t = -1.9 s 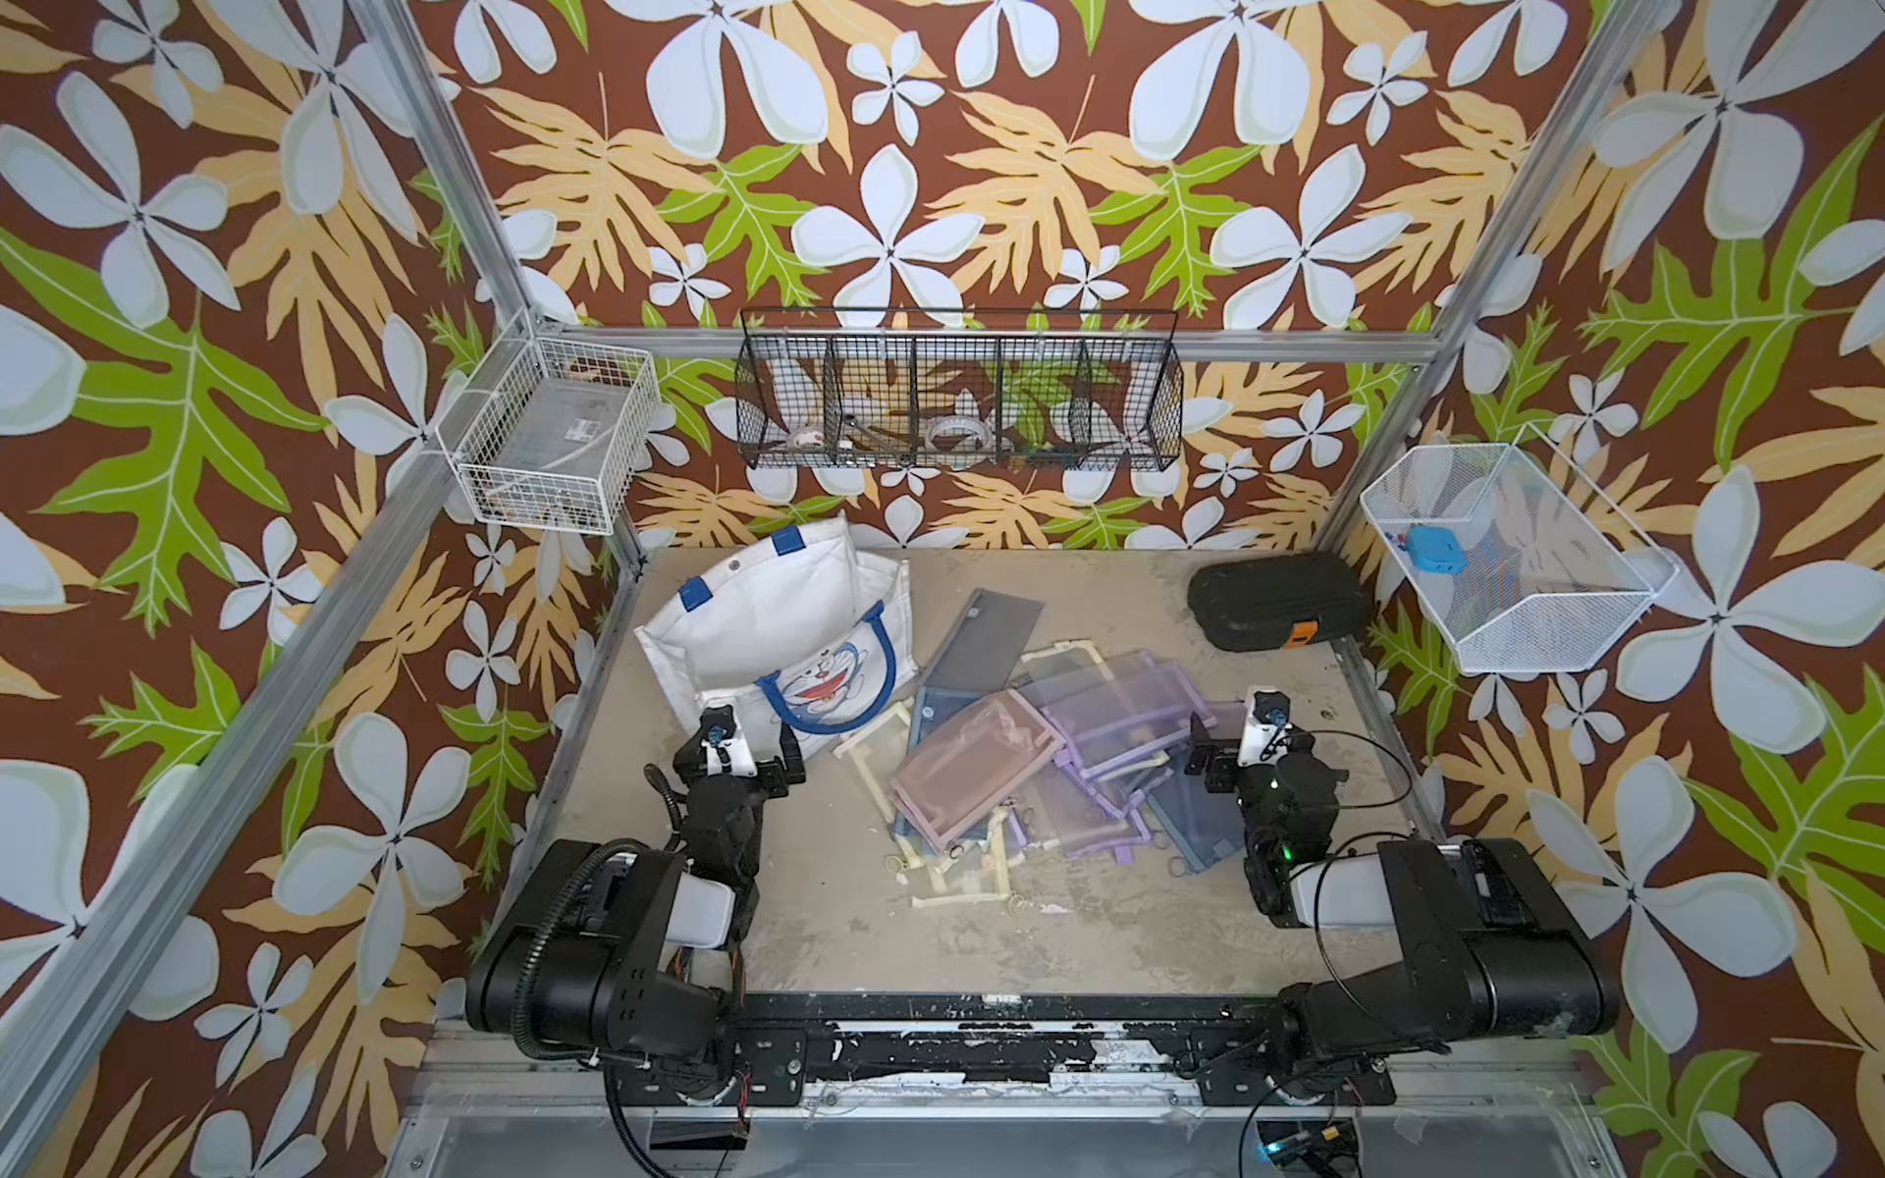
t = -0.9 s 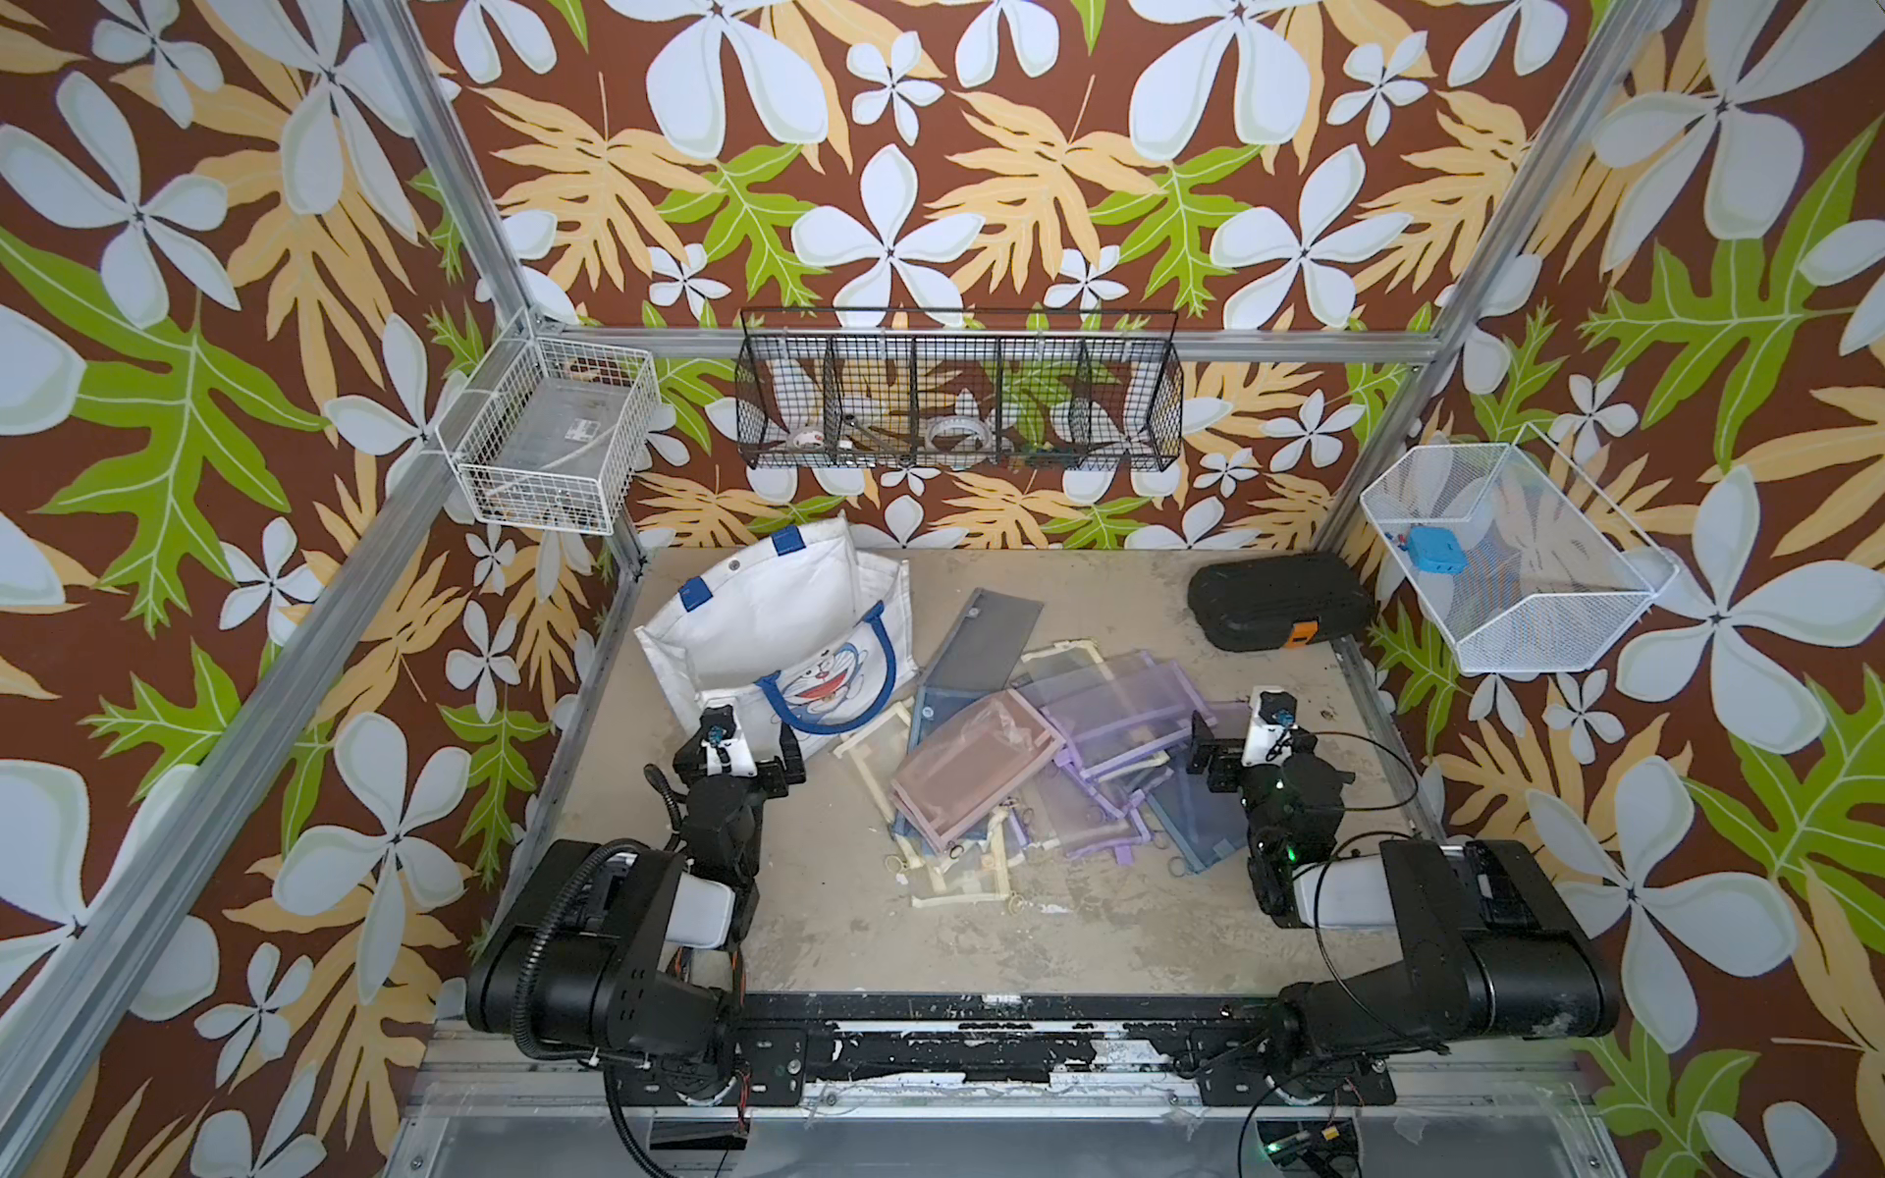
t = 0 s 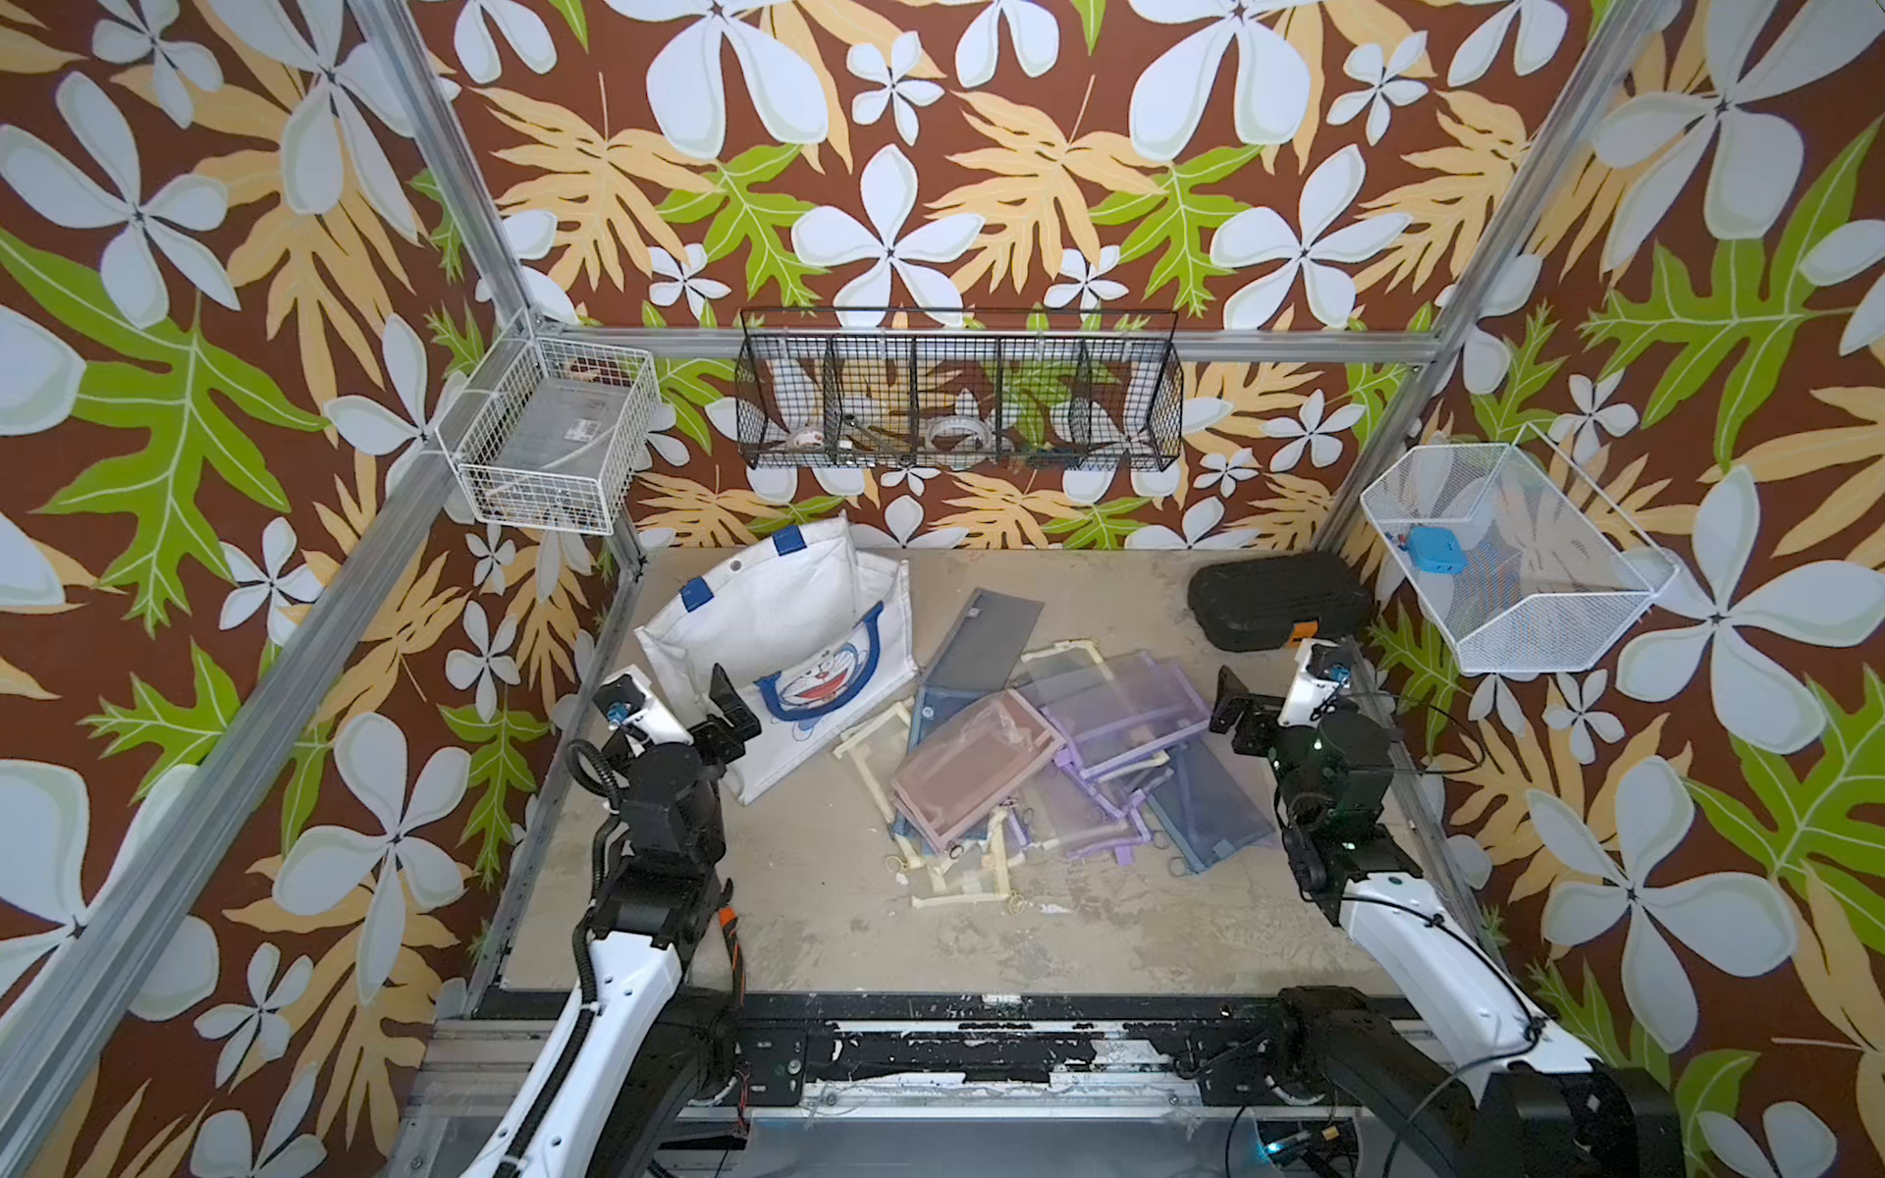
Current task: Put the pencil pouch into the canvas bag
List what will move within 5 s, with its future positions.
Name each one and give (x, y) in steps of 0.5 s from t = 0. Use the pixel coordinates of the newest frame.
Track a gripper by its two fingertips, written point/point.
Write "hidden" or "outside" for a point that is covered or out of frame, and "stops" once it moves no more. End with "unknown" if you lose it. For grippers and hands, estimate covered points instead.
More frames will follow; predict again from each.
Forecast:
pink mesh pouch: (975, 766) (975, 766) (975, 766) (975, 766) (975, 765) (975, 755) (977, 732) (940, 652) (840, 523) hidden hidden
robot's left gripper: (641, 708)/(718, 670) (714, 722)/(787, 694) (906, 814)/(972, 844) (987, 782)/(1045, 824) (989, 774)/(1022, 805) (1007, 762)/(1011, 765) (1003, 722)/(1006, 725) (984, 666)/(987, 668) (853, 506)/(858, 508) (772, 566)/(776, 568) (787, 599)/(795, 603)
robot's right gripper: (1224, 670)/(1304, 681) (1155, 703)/(1228, 698) (1130, 750)/(1194, 741) (1135, 772)/(1197, 769) (1152, 771)/(1211, 772) (1158, 769)/(1210, 770) (1158, 755)/(1209, 755) (1152, 745)/(1202, 737) (1147, 724)/(1196, 708) stops

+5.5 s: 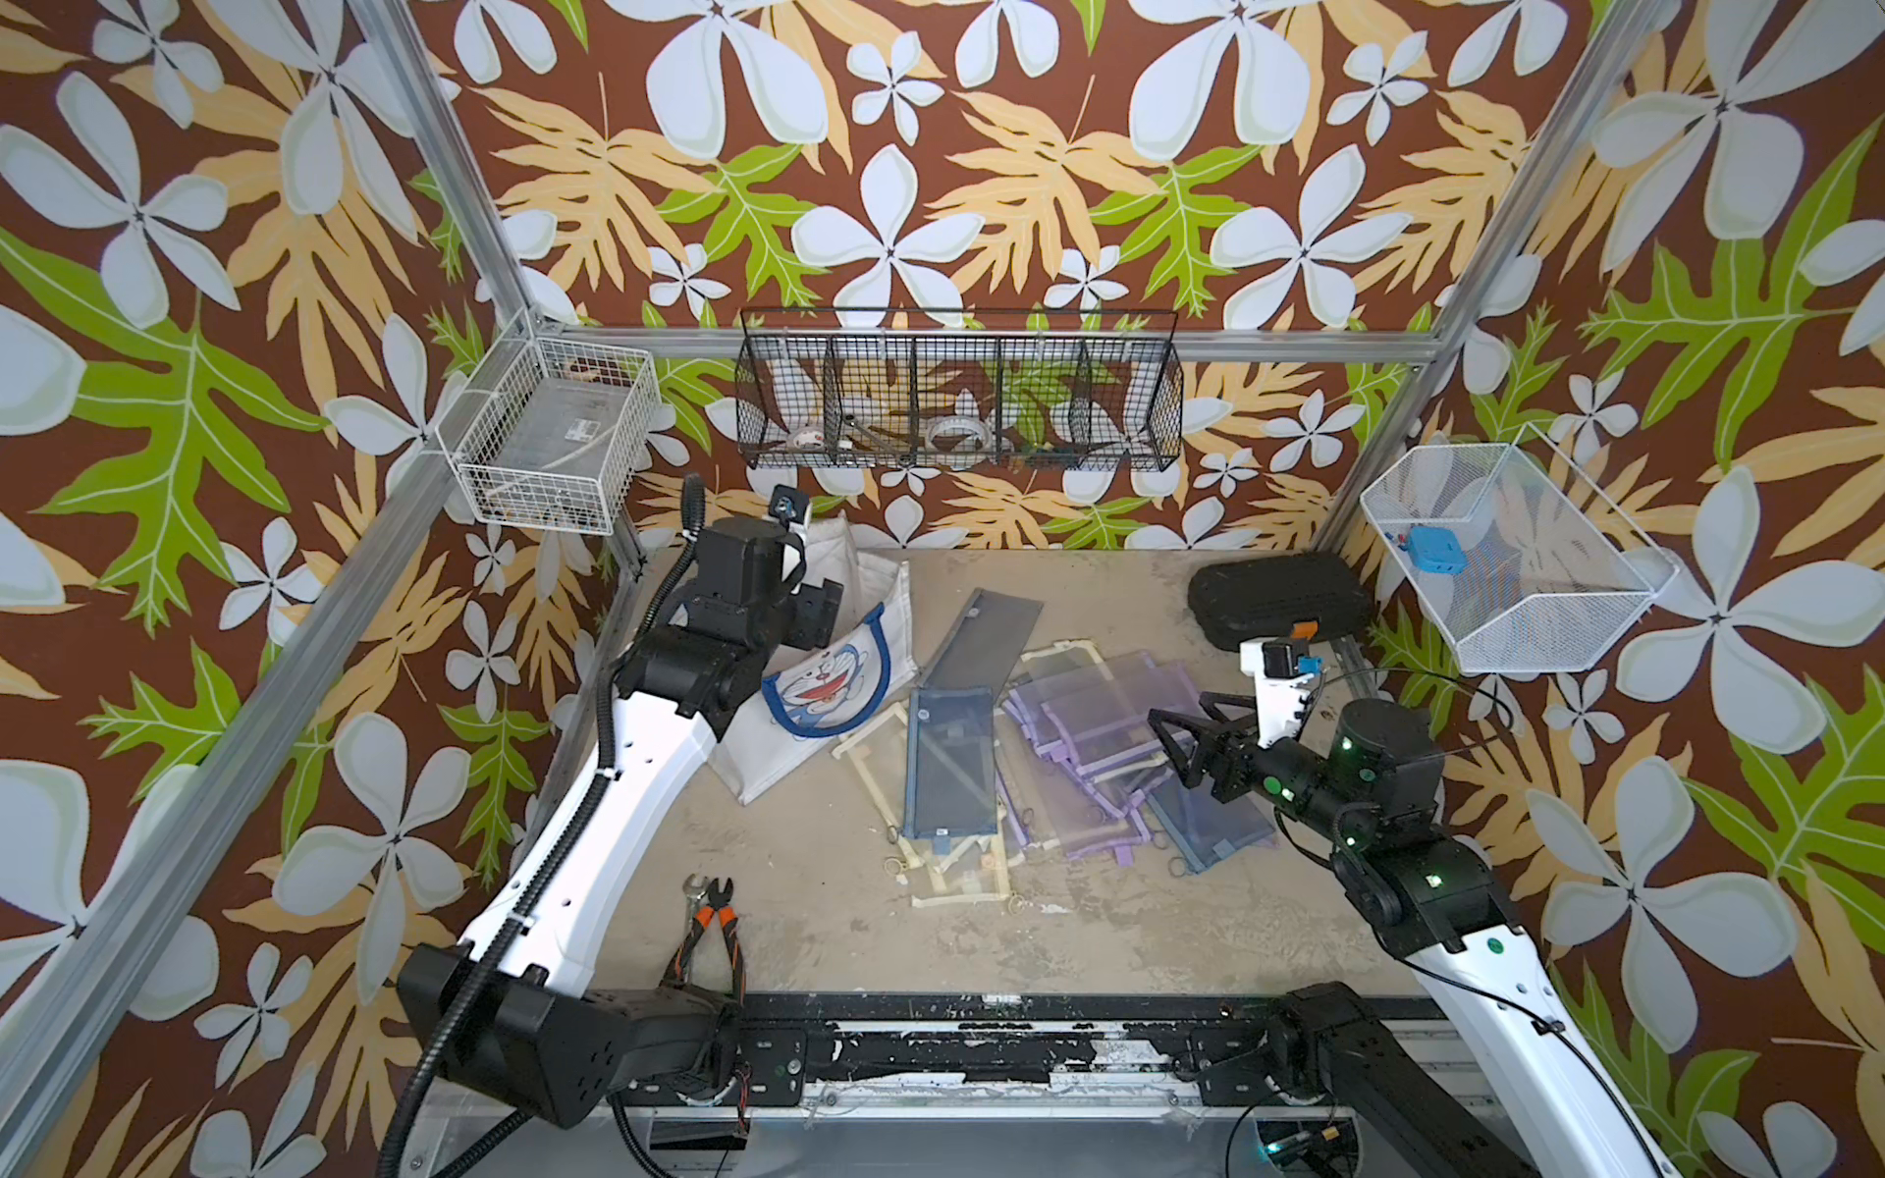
blue mesh pouch: (951, 763) (951, 763) (951, 763) (951, 763) (951, 763) (948, 758) (943, 757) (941, 755) (940, 752) (958, 747) (989, 742)
robot's left gripper: (762, 571)/(834, 592) (889, 768)/(951, 786) (901, 810)/(954, 819) (892, 804)/(941, 811) (893, 801)/(939, 807) (902, 803)/(945, 810) (903, 804)/(945, 812) (899, 807)/(943, 813) (900, 800)/(943, 807) (904, 777)/(947, 789) (907, 746)/(943, 765)
robot's right gripper: (1151, 714)/(1200, 698) (1102, 755)/(1147, 738) (1009, 777)/(1046, 762) (981, 770)/(1016, 762) (968, 768)/(997, 764) (963, 750)/(979, 749) (965, 746)/(982, 744) (969, 760)/(989, 757) (968, 763)/(979, 761) (985, 747)/(987, 746) (1028, 754)/(1029, 751)

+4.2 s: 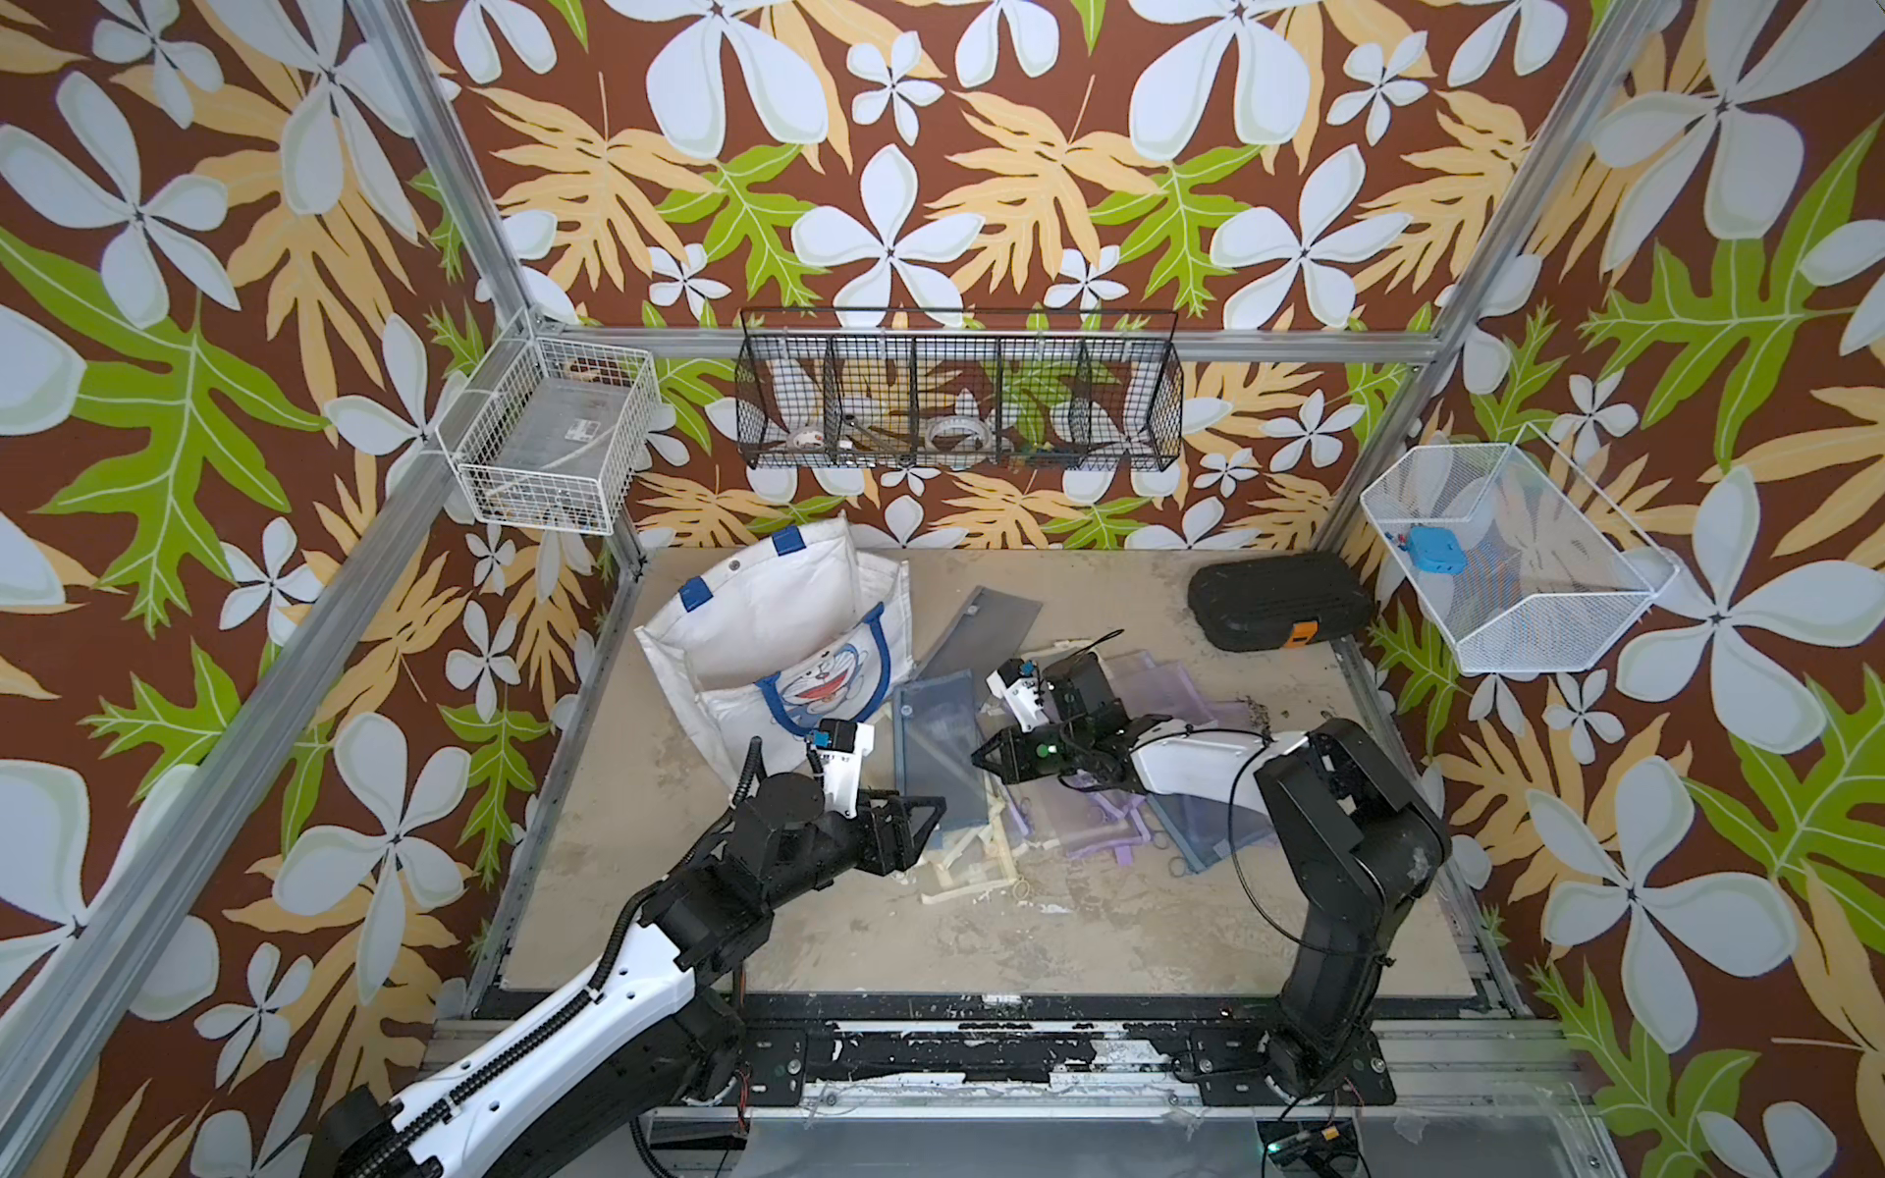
blue mesh pouch: (939, 751) (970, 745) (1001, 739) (958, 670) (915, 601) (847, 563) (818, 616) stops
robot's left gripper: (900, 797)/(943, 804) (910, 755)/(951, 772) (924, 747)/(953, 777) (952, 726)/(971, 757) (947, 673)/(949, 675) (803, 548)/(807, 550) (781, 589)/(784, 591) (783, 588)/(837, 615) (793, 655)/(850, 673) (840, 753)/(890, 765) (852, 759)/(898, 770)
robot's right gripper: (973, 760)/(976, 759) (1003, 743)/(1005, 741) (1036, 766)/(1037, 762) (1039, 791)/(1039, 786) (1025, 777)/(1035, 723) (1040, 736)/(1087, 690) (1064, 740)/(1110, 700) (1062, 739)/(1108, 698) (1024, 777)/(1067, 748) (943, 786)/(976, 763) (963, 787)/(966, 785)

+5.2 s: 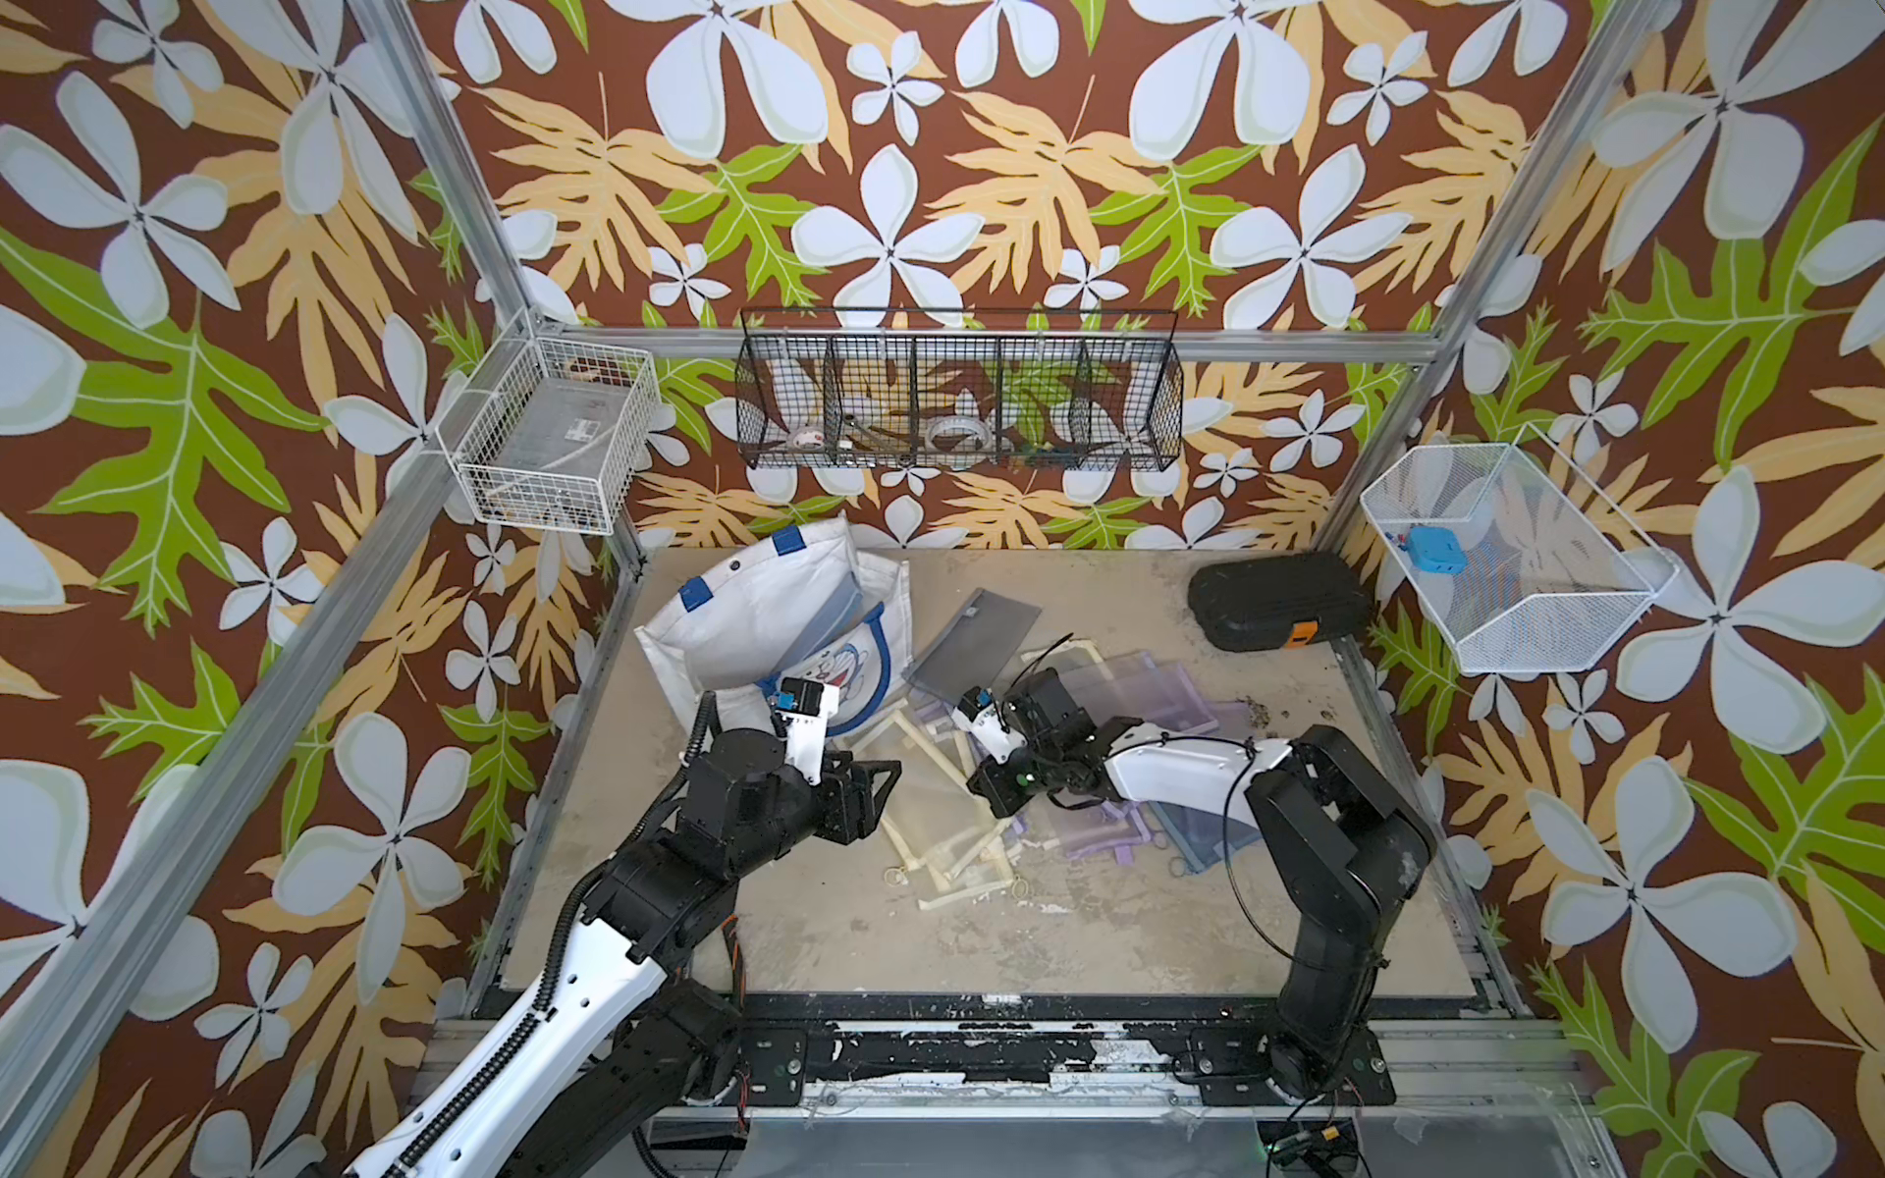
cream mesh pouch: (925, 780) (960, 771) (973, 746) (942, 721) (888, 631) hidden hidden hidden hidden hidden hidden
robot's left gripper: (855, 758)/(901, 768) (868, 767)/(914, 776) (897, 754)/(936, 777) (933, 731)/(945, 743) (902, 615)/(905, 617) (794, 545)/(797, 546) (792, 579)/(795, 580) (800, 609)/(802, 611) (769, 597)/(827, 624) (803, 625)/(874, 651) (880, 792)/(930, 805)
robot's right gripper: (971, 788)/(973, 787) (1023, 775)/(1025, 773) (1042, 752)/(1044, 750) (1029, 754)/(1030, 751) (1020, 735)/(1071, 690) (1040, 746)/(1097, 706) (1047, 745)/(1105, 701) (1051, 734)/(1107, 686) (1048, 733)/(1101, 685) (1026, 754)/(1079, 715) (970, 801)/(1008, 776)

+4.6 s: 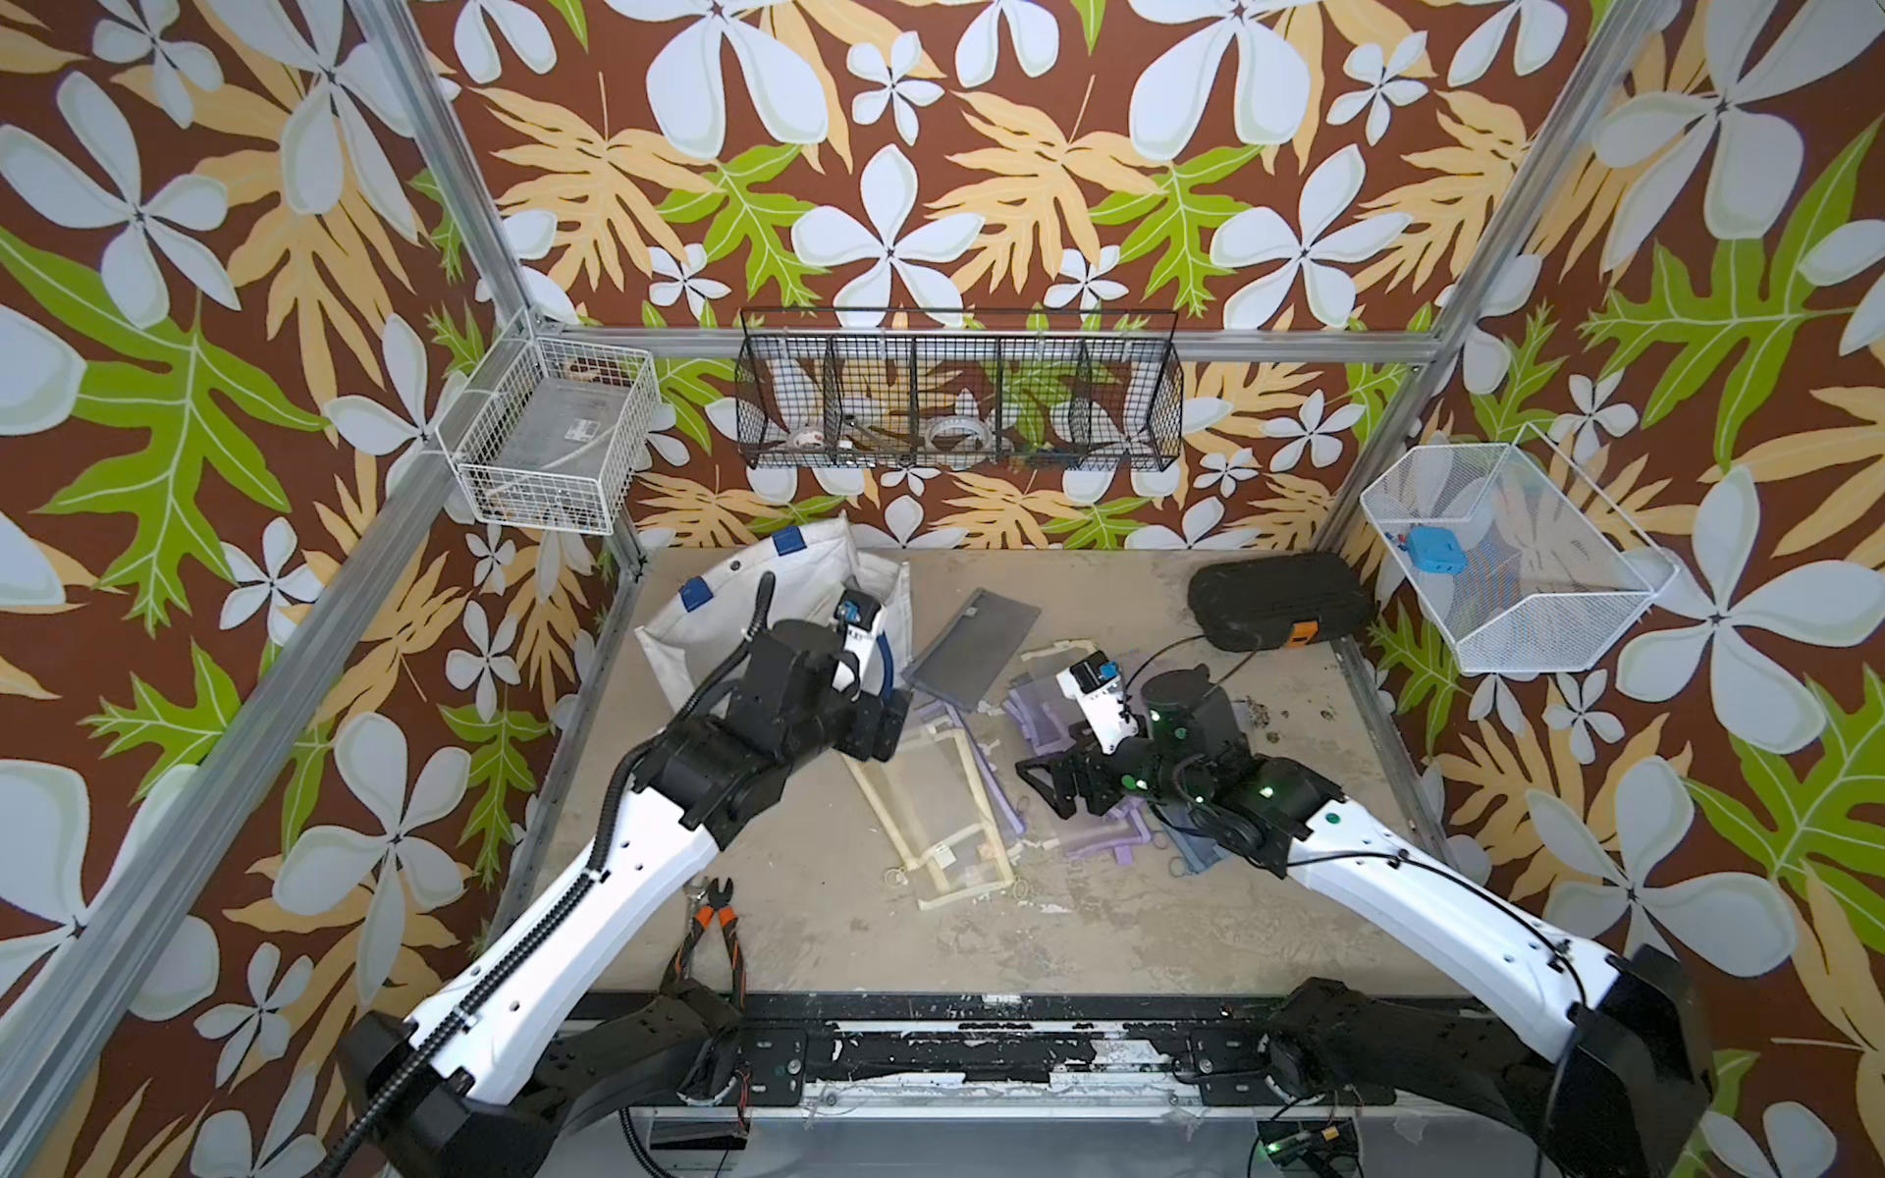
cream mesh pouch: (916, 792) (912, 794) (908, 796) (903, 799) (898, 804) (898, 804) (900, 804) (909, 802) (945, 776) (964, 744) (949, 730)
robot's left gripper: (843, 672)/(910, 701) (881, 796)/(929, 806) (880, 799)/(924, 805) (877, 796)/(922, 802) (876, 791)/(921, 797) (852, 841)/(888, 835) (854, 838)/(875, 832) (873, 832)/(887, 828) (880, 799)/(920, 799) (903, 739)/(941, 766) (938, 741)/(941, 746)
robot's right gripper: (1017, 769)/(1068, 733) (953, 800)/(989, 775) (923, 783)/(952, 764) (944, 778)/(946, 776) (968, 769)/(978, 762) (911, 784)/(935, 766) (915, 799)/(937, 783) (917, 804)/(922, 799) (965, 787)/(967, 785) (997, 762)/(997, 759) (983, 762)/(983, 758)

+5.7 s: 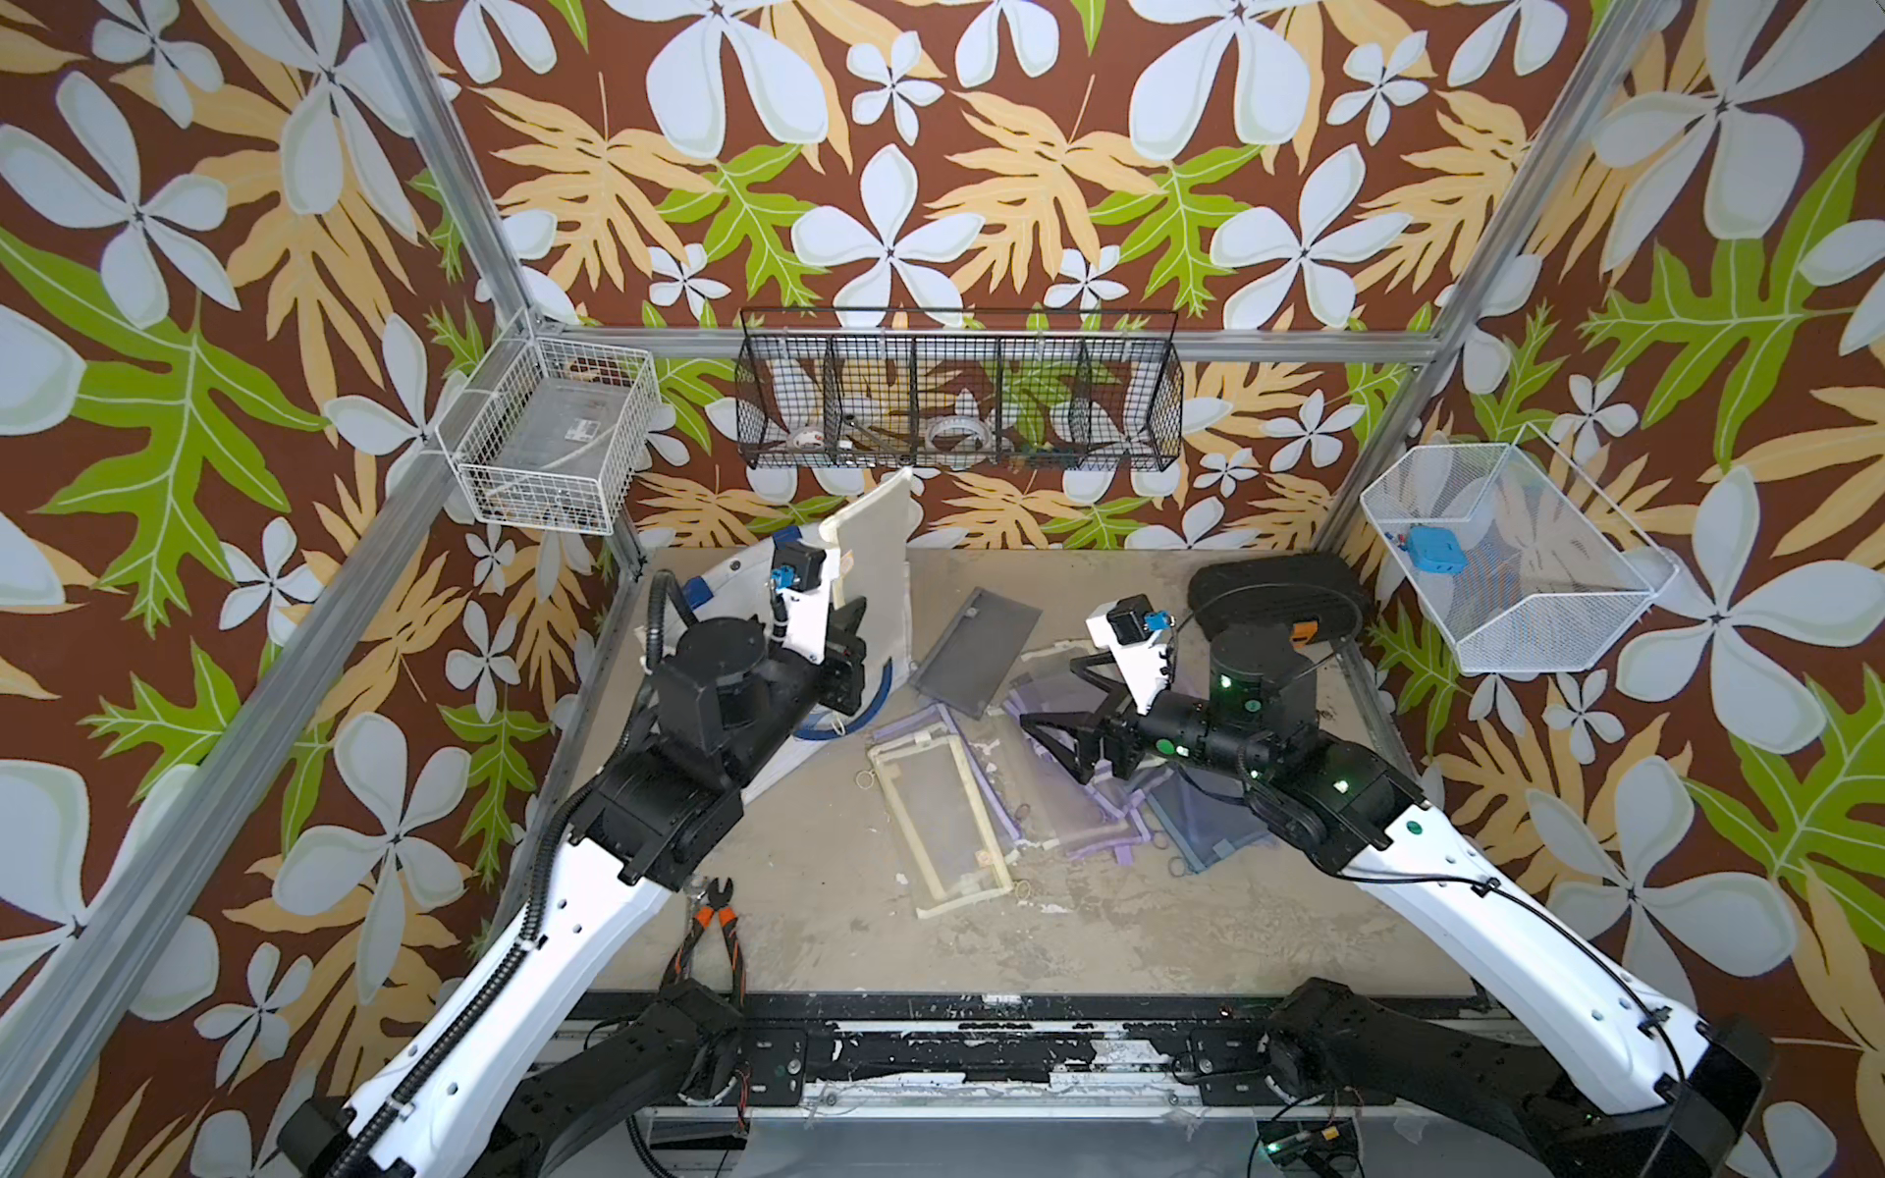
cream mesh pouch: (866, 574) (807, 548) (791, 613) stops
robot's left gripper: (859, 600)/(862, 601) (775, 549)/(778, 550) (766, 603)/(768, 604) (751, 586)/(815, 610) (770, 616)/(821, 629) (869, 816)/(907, 821) (881, 855)/(912, 851) (891, 856)/(917, 851) (913, 838)/(923, 835) (908, 831)/(929, 829) (912, 838)/(914, 838)
robot's right gripper: (1022, 719)/(1071, 667) (1019, 740)/(1066, 691) (1010, 736)/(1055, 687) (1017, 736)/(1063, 687) (1017, 742)/(1064, 697) (986, 816)/(1023, 789) (963, 824)/(989, 809) (957, 818)/(979, 806) (961, 822)/(971, 817) (963, 804)/(972, 798) (973, 812)/(975, 811)

